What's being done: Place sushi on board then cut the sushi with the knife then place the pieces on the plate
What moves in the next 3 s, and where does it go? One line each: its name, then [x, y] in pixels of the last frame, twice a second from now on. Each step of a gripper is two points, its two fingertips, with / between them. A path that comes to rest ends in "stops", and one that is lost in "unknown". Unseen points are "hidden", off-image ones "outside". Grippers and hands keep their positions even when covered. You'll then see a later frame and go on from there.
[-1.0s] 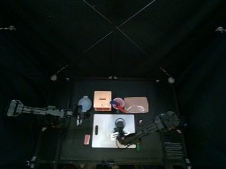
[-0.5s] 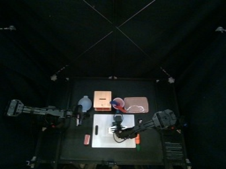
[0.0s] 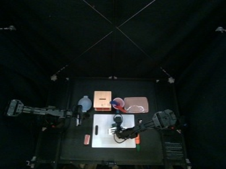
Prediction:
right gripper: [112, 131]/[118, 130] [112, 132]/[118, 130] [112, 135]/[120, 131] [114, 143]/[125, 133] [117, 132]/[124, 118] [114, 127]/[116, 111] [115, 123]/[116, 108]

